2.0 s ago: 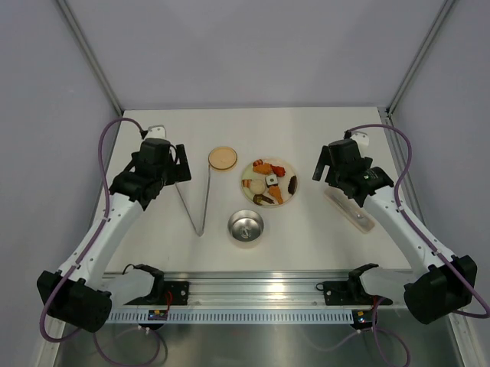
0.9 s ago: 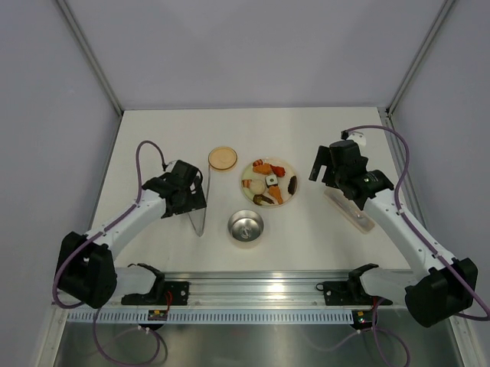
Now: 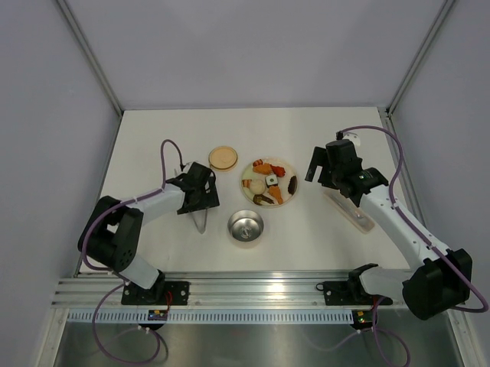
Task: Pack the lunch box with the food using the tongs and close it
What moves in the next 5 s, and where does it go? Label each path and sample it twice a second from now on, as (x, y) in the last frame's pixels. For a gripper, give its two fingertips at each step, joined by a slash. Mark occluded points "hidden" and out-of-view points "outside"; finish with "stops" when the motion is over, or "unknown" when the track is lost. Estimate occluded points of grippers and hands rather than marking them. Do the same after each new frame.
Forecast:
metal tongs: (197, 196) (201, 191) (196, 184) (198, 172) (217, 173) (233, 176) (239, 181) (245, 186) (244, 188) stops
robot's left gripper: (189, 210)/(213, 204) (197, 205)/(210, 202) (195, 199)/(200, 198) (193, 183)/(198, 183) (221, 181)/(230, 184) (225, 181)/(234, 184) (231, 182)/(242, 185) (235, 188)/(246, 191) (234, 192)/(245, 196) stops
robot's right gripper: (310, 174)/(336, 180) (310, 173)/(336, 180) (310, 174)/(335, 181) (312, 173)/(338, 180) (322, 172)/(349, 181) (324, 174)/(351, 183) (324, 174)/(351, 183) (323, 174)/(350, 183) (320, 175)/(347, 183) stops

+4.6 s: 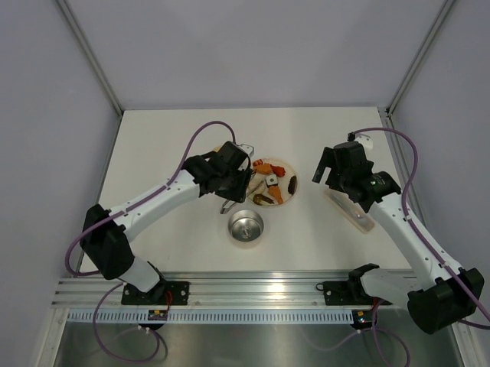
metal tongs: (243, 190) (244, 190) (246, 188) (245, 186) (246, 185) (244, 188) (243, 190) (243, 191) (243, 189) (217, 177) (180, 183)
round cream bun: (257, 186) (257, 185) (257, 184) (257, 186) (257, 186) (257, 185) (256, 184) (250, 175) stops
robot's left gripper: (233, 195)/(244, 199) (234, 195)/(245, 199) (235, 193)/(247, 197) (234, 189)/(246, 193) (235, 187)/(247, 190) (235, 191)/(248, 194) (238, 197)/(244, 198) (242, 198)/(244, 198) (245, 196)/(246, 196) (218, 186)/(219, 186) (184, 194)/(186, 193)

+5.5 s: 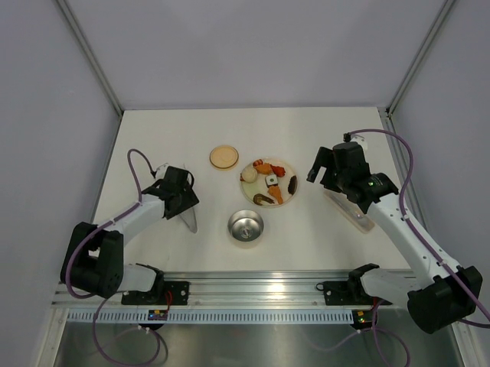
metal tongs: (183, 197) (183, 197) (184, 197) (184, 197) (185, 198) (187, 172) (188, 172) (188, 179) (212, 174) (228, 175) (238, 177)
robot's left gripper: (176, 211)/(192, 202) (176, 207)/(200, 198) (174, 212)/(198, 203) (176, 211)/(196, 202) (184, 207)/(191, 204) (188, 180)/(192, 179) (187, 184)/(194, 183) (187, 187)/(194, 186) (209, 178)/(217, 179) (220, 176)/(234, 178) (229, 179)/(243, 182)

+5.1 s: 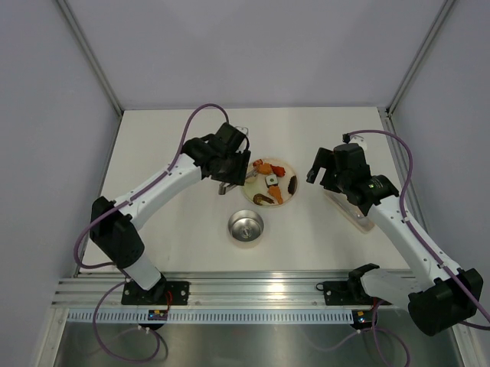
metal tongs: (240, 178) (239, 179) (240, 179) (240, 180) (235, 180) (222, 203) (214, 226) (219, 233) (221, 228) (223, 201) (231, 178)
round cream bun: (250, 175) (250, 175) (250, 175) (250, 174) (252, 171) (248, 194) (245, 220) (246, 229) stops
robot's left gripper: (228, 179)/(243, 182) (228, 181)/(243, 185) (230, 183)/(245, 186) (233, 184)/(242, 186) (232, 181)/(240, 182) (216, 212)/(222, 214) (209, 236)/(215, 238) (212, 236)/(221, 239) (211, 231)/(224, 235) (212, 204)/(224, 207) (223, 179)/(236, 181)

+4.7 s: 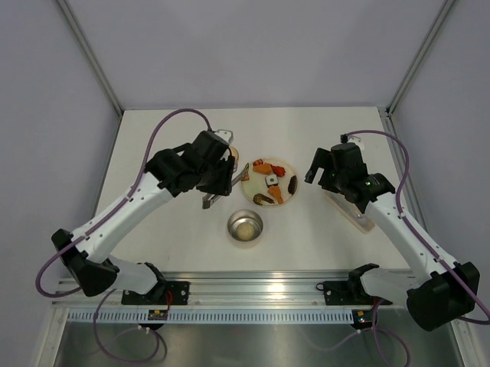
metal tongs: (226, 183) (236, 173) (239, 174) (239, 180) (241, 182) (244, 183) stops
robot's left gripper: (218, 187)/(230, 189) (226, 178)/(240, 180) (229, 179)/(242, 182) (231, 188)/(244, 190) (234, 189)/(246, 191) (236, 191)/(247, 193) (239, 193)/(250, 195) (240, 192)/(252, 195) (239, 192)/(252, 196) (241, 195)/(250, 197) (241, 189)/(249, 191)

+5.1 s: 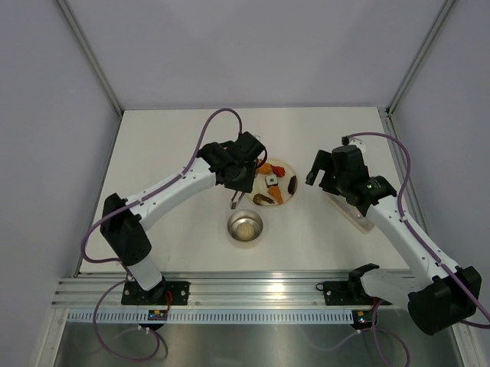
metal tongs: (244, 182) (236, 196) (222, 228) (221, 235) (223, 225) (236, 186) (260, 158) (258, 165) (253, 175) (249, 177) (246, 163)
striped pork belly piece: hidden (253, 179) (241, 213) (238, 224) (235, 233) stops
robot's left gripper: (240, 188)/(248, 190) (231, 200)/(238, 202) (218, 231)/(224, 235) (214, 235)/(225, 241) (215, 228)/(226, 235) (233, 187)/(241, 190) (258, 163)/(263, 163) (259, 165)/(263, 166) (252, 177)/(256, 178) (246, 185)/(251, 186) (243, 168)/(247, 169)

